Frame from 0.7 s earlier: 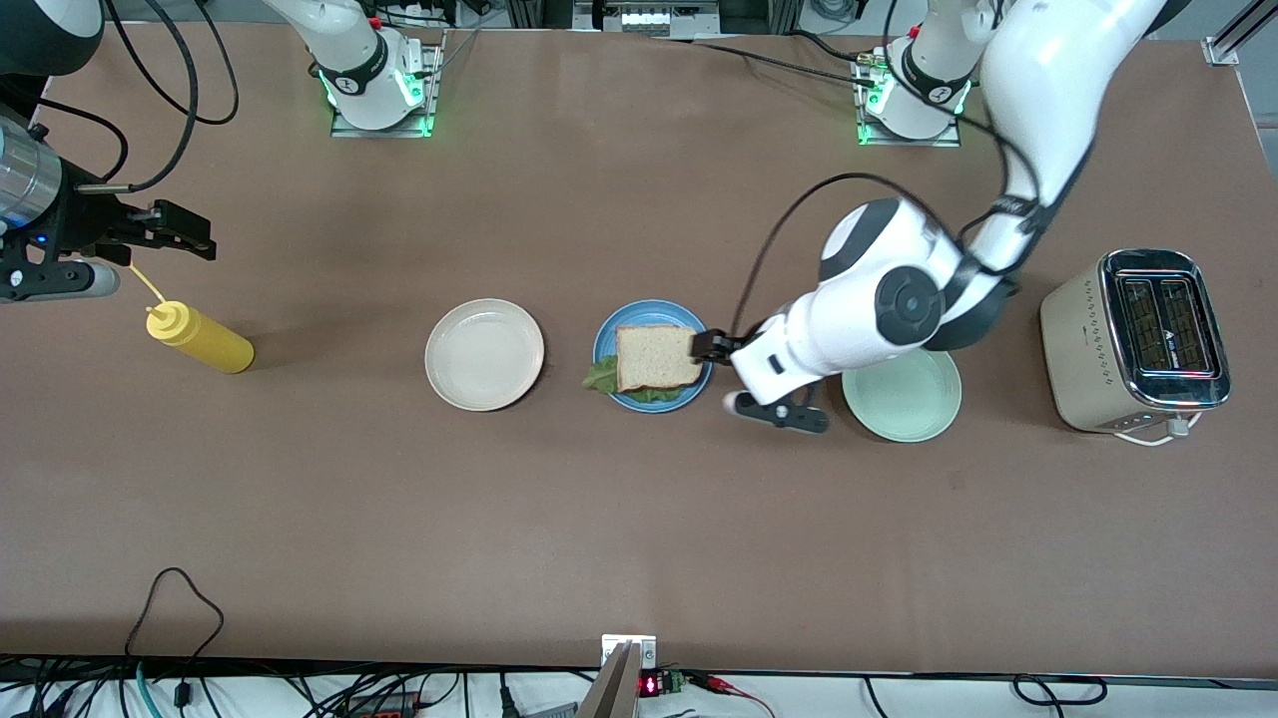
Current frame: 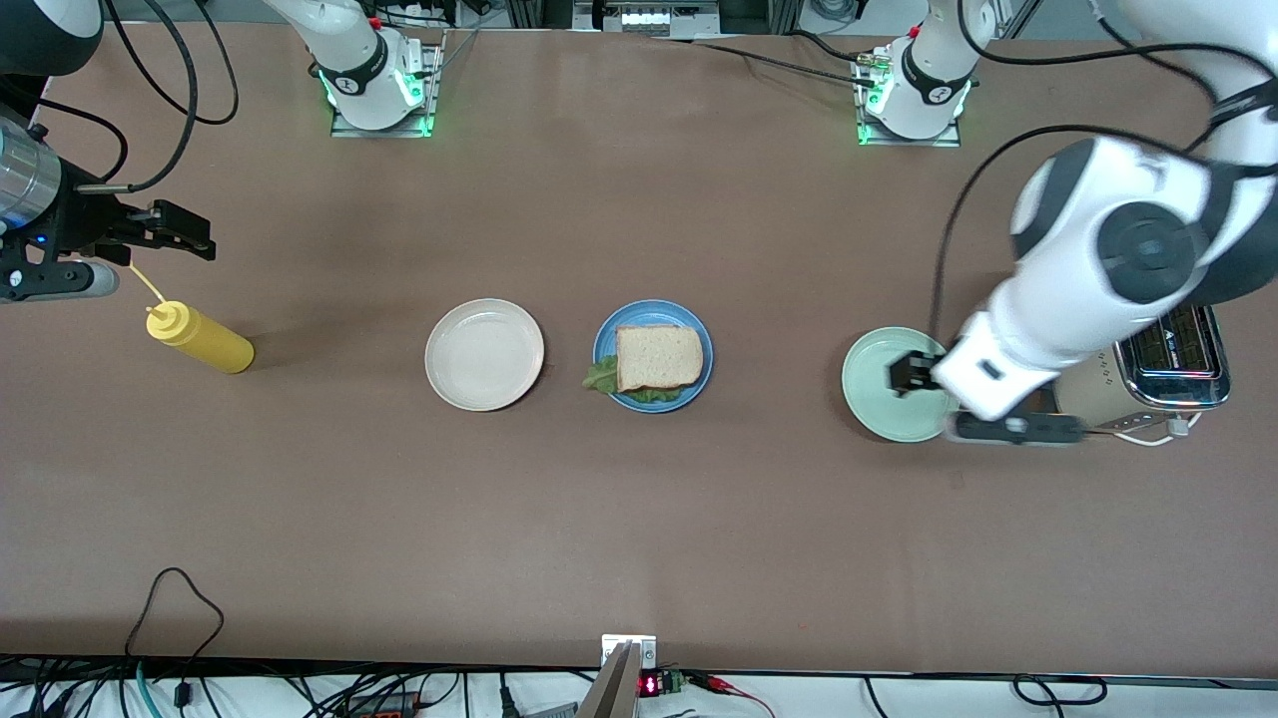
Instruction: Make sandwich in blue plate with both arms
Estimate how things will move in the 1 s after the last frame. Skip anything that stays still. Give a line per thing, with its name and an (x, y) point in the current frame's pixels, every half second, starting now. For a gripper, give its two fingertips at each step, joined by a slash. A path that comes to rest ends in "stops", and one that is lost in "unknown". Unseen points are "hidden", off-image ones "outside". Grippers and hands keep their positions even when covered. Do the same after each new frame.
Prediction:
robot's left gripper: (902, 390)/(974, 392) (1065, 367)/(1145, 360) (1082, 297)/(1162, 292)

